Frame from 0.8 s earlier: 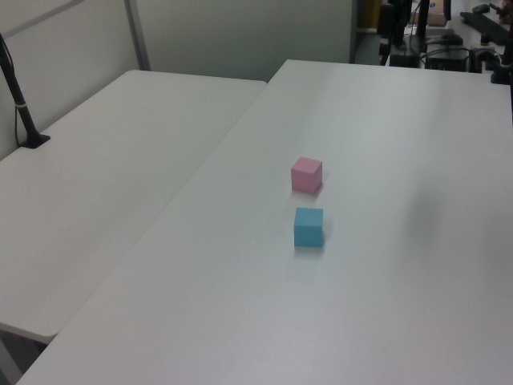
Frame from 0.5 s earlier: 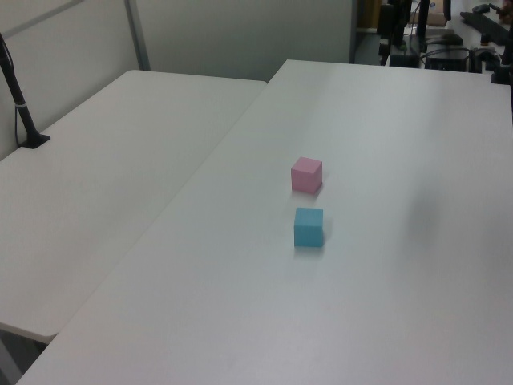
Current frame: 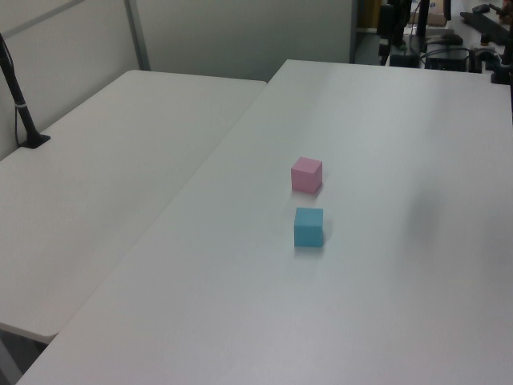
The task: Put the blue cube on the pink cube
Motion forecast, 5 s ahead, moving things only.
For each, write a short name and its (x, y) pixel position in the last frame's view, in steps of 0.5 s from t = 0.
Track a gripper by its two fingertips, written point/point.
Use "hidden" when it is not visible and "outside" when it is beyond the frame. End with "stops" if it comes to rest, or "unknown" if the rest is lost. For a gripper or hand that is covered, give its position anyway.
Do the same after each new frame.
blue cube: (309, 227) (309, 227) (309, 227) (309, 227) (309, 227) (308, 227) (302, 223) (295, 173) (306, 148) (314, 149) (317, 155)
gripper: (397, 46)/(384, 57) (396, 47)/(384, 57) (389, 70)/(387, 82) (361, 126)/(363, 141) (332, 186)/(327, 207) (320, 208)/(310, 235) (305, 215)/(296, 232) (297, 166)/(287, 180) (309, 134)/(300, 147) (317, 139)/(308, 152) (319, 148)/(311, 161)

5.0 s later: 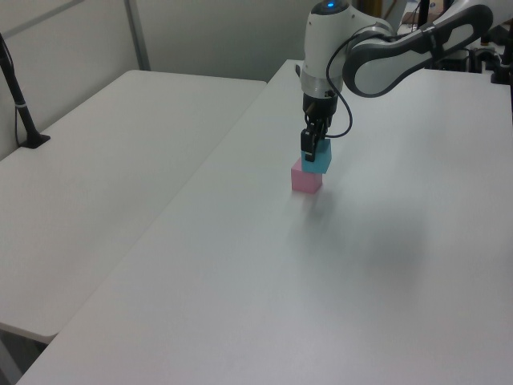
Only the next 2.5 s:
gripper: (319, 148)/(311, 161) (320, 148)/(310, 161) (319, 127)/(301, 144) (337, 97)/(317, 112) (400, 36)/(378, 50) (409, 23)/(395, 37)

